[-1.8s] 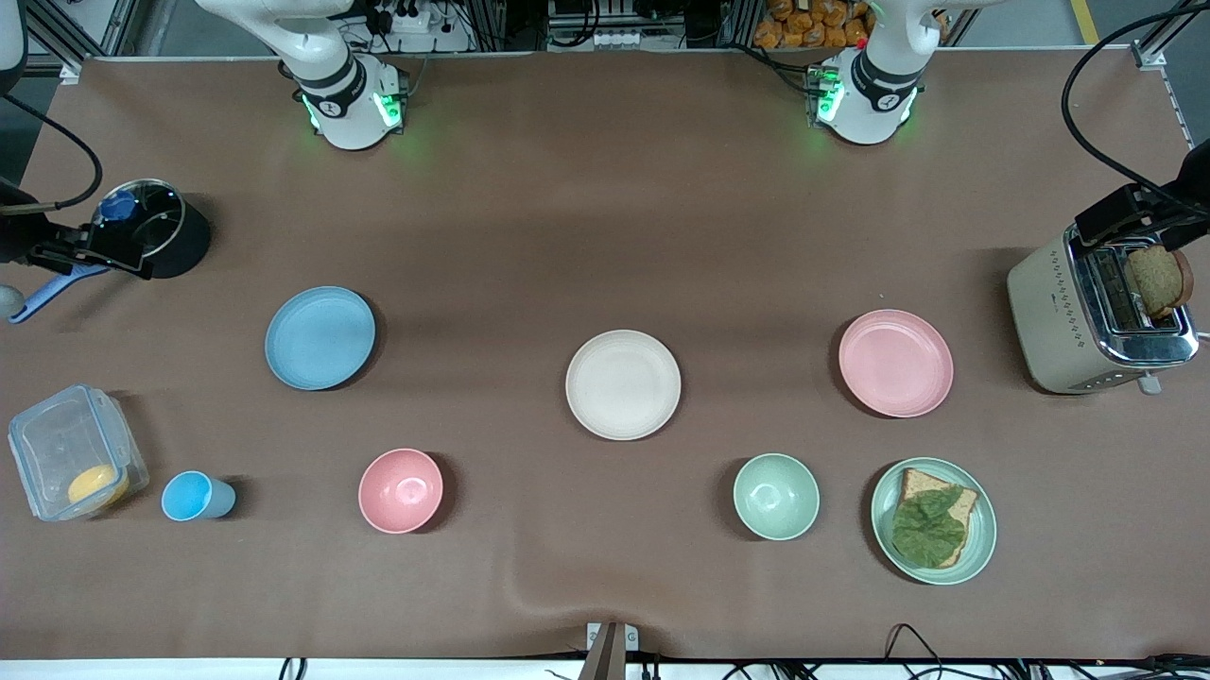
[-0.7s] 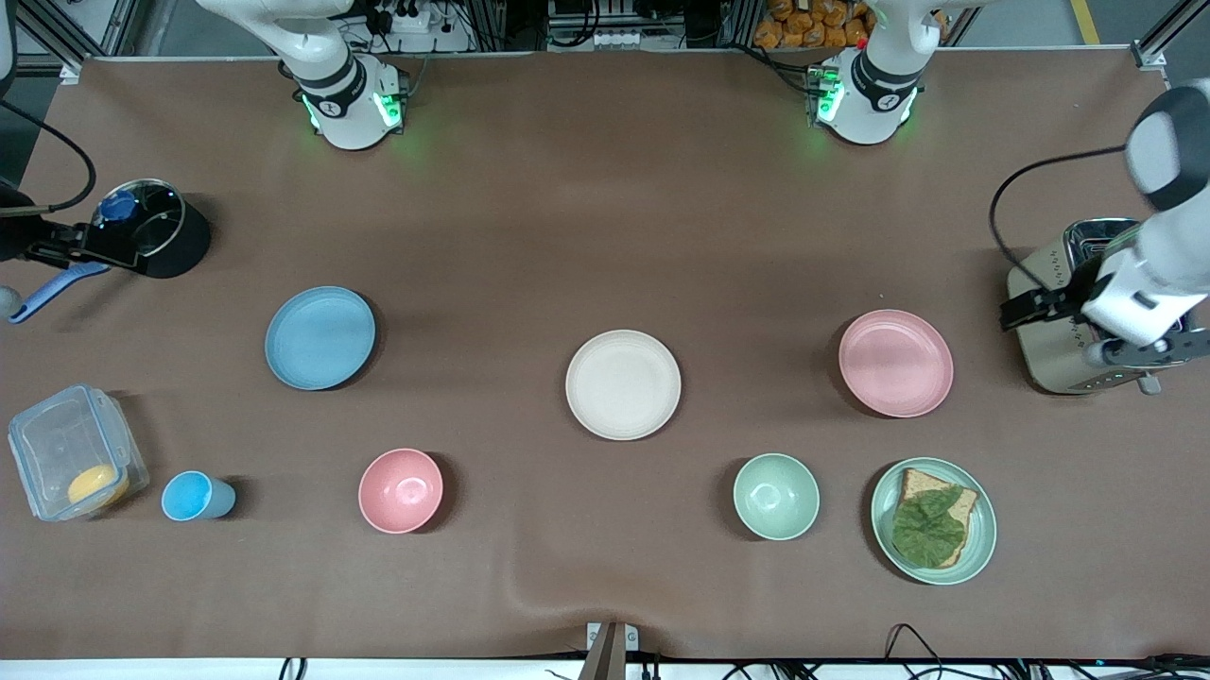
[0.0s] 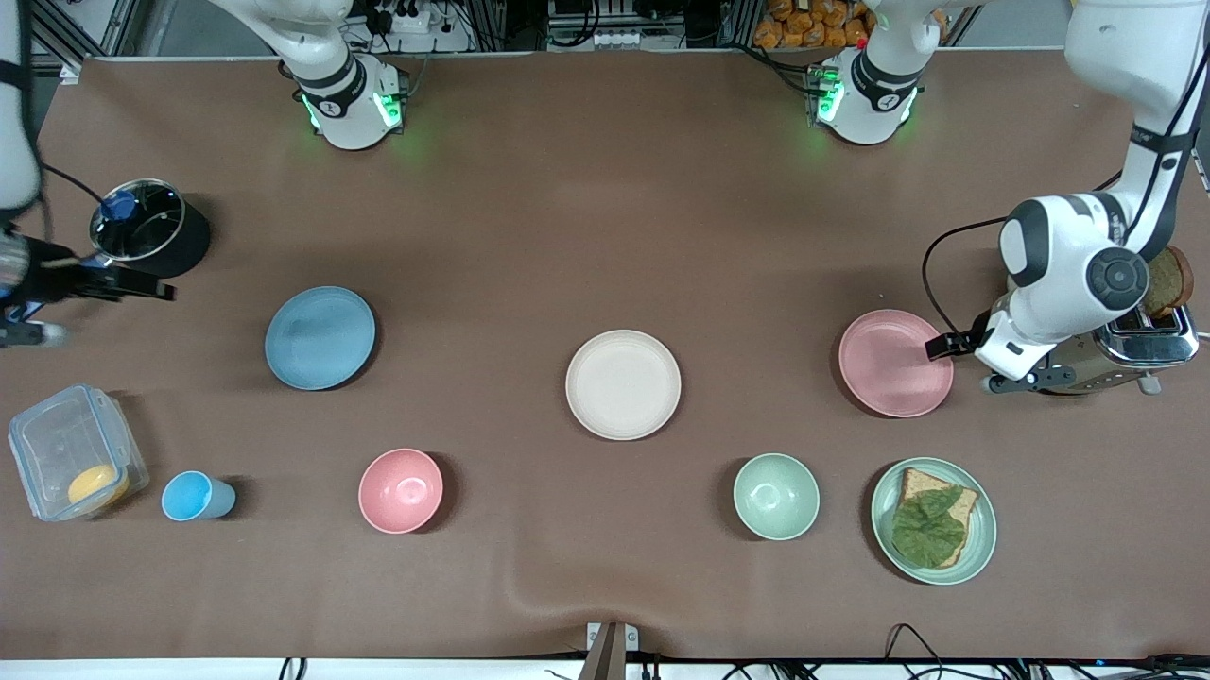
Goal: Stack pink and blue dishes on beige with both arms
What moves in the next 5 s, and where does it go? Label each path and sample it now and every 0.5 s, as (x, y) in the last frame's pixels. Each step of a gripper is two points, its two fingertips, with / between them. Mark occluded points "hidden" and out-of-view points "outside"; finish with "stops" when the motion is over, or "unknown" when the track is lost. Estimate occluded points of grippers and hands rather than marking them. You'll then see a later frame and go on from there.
pink plate: (896, 363) (896, 363) (896, 363) (896, 363) (890, 367) (871, 370) (787, 370) (692, 371) (659, 375) (626, 379) (620, 380)
robot's left gripper: (933, 356)/(983, 350) (922, 357)/(968, 349) (926, 356)/(971, 346) (929, 356)/(951, 350) (938, 358)/(942, 357) (934, 354)/(937, 353) (831, 347)/(834, 347) (734, 363)/(737, 362) (682, 373)/(685, 372) stops
robot's right gripper: (120, 295)/(170, 294) (212, 318)/(253, 313) (261, 336)/(294, 327) (263, 338)/(296, 327) (282, 334)/(293, 330) (287, 333)/(288, 333) (265, 342)/(267, 341) stops

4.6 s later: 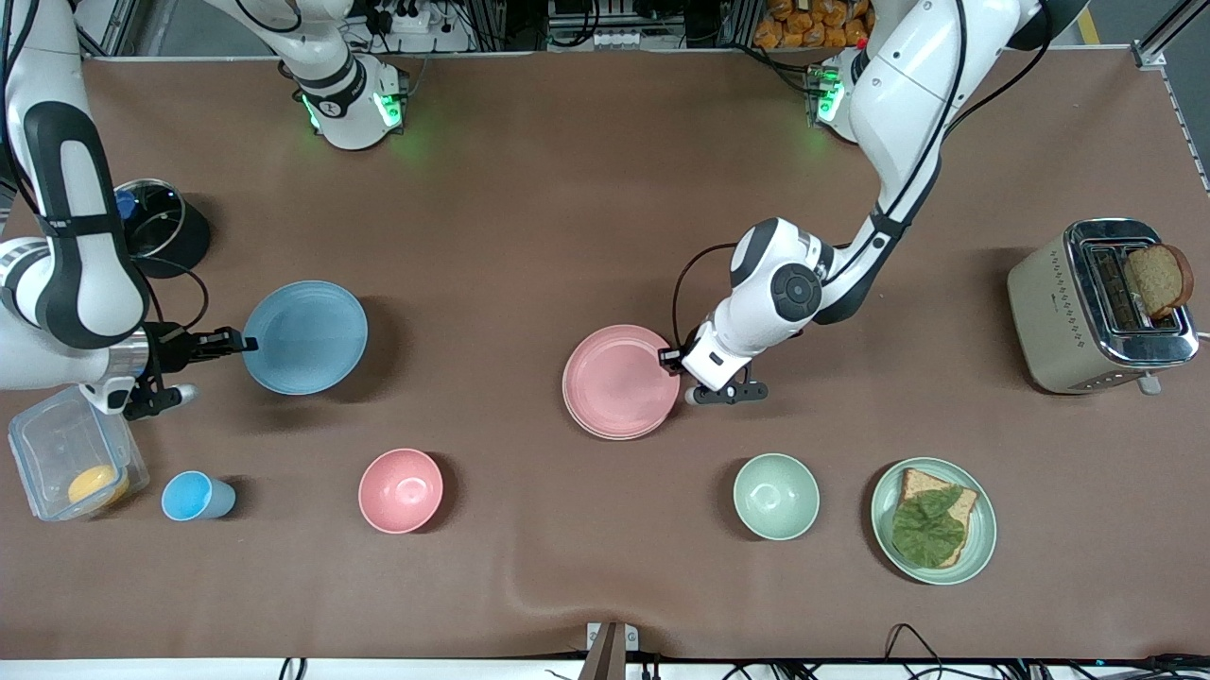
blue plate: (304, 338) (341, 339) (379, 339) (439, 340) (548, 343) (596, 354) (613, 369) (620, 380) stops
robot's left gripper: (671, 370)/(674, 370) (672, 369)/(677, 369) (676, 376)/(711, 373) (813, 367)/(873, 359) (970, 353)/(1041, 345) (1014, 324)/(1092, 315) (1019, 301)/(1100, 291) (1033, 296)/(1117, 287) (1040, 290)/(1125, 281) (1027, 282)/(1109, 274) (1017, 272)/(1097, 265)
robot's right gripper: (252, 345)/(254, 344) (261, 343)/(263, 343) (292, 340)/(294, 339) (385, 337)/(387, 337) (500, 334)/(502, 334) (547, 346)/(549, 346) (559, 359)/(561, 359) (553, 369)/(576, 370) (455, 379)/(500, 387) (320, 375)/(370, 385) (196, 339)/(256, 348)

